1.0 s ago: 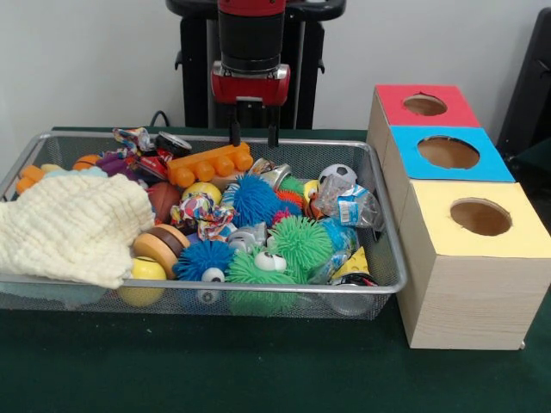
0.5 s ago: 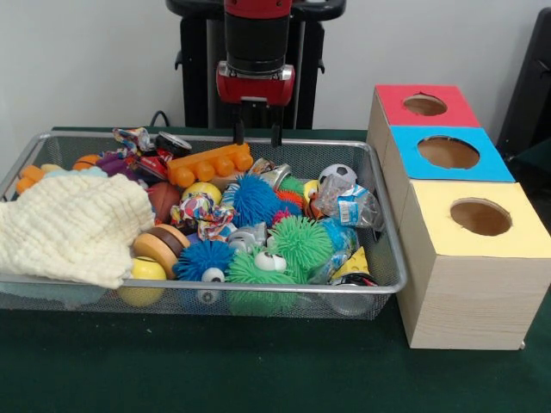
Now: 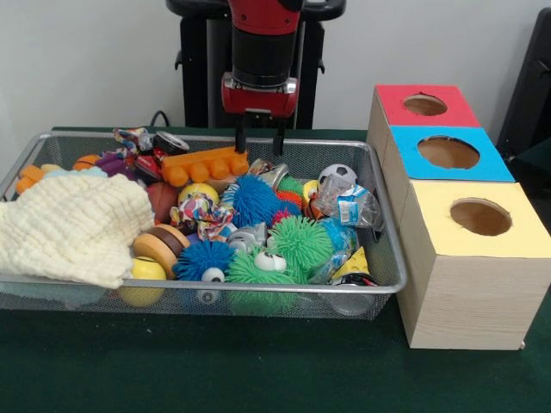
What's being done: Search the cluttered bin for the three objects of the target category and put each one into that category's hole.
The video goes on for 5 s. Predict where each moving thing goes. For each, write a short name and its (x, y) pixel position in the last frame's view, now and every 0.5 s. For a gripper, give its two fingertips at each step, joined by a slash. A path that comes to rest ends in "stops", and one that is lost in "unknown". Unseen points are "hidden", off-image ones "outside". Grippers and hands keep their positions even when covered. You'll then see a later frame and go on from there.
long orange toy block: (205, 166) (187, 169) (207, 145) (195, 147) stops
crushed red can: (160, 154) (139, 154) stops
crumpled multicolored wrapper: (131, 145) (117, 143) (112, 140) stops
wooden block: (221, 182) (208, 183) (189, 174) (189, 175) (189, 176) (195, 176) stops
yellow ball: (199, 200) (187, 202) (192, 201) stops
gripper: (268, 154)/(241, 152) (254, 171)/(226, 169) (239, 193)/(212, 190) (236, 205)/(210, 203) (237, 207)/(210, 205) (226, 206)/(226, 206) (229, 202)/(229, 202) (232, 192)/(232, 192) (237, 191)/(237, 191) (238, 190)/(238, 190) (240, 186)/(240, 186)

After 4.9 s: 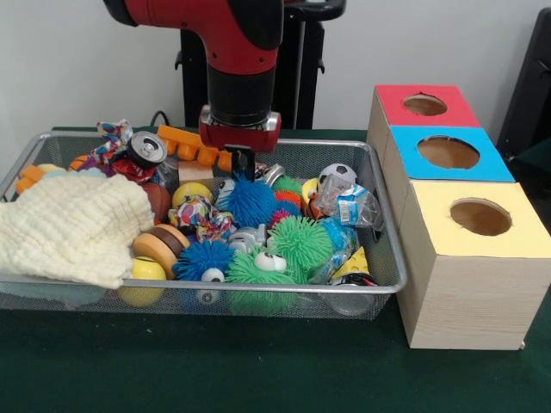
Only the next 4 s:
blue spiky ball with eyes: (249, 201) (253, 200) (260, 206) (265, 215) (269, 216) (267, 215) (264, 215) (268, 212) (268, 211)
crushed clear plastic bottle: (349, 205) (349, 205) (349, 205) (349, 205) (350, 207) (350, 211) (350, 231) stops
crushed silver can: (266, 176) (265, 176) (265, 176) (258, 179) (256, 180) stops
gripper: (239, 187)/(239, 187) (243, 182)/(243, 182) (255, 187)/(255, 187) (283, 209)/(283, 209) (298, 223)/(298, 223) (299, 221)/(294, 220) (322, 220)/(292, 216) (331, 208)/(302, 205) (339, 204)/(310, 201)

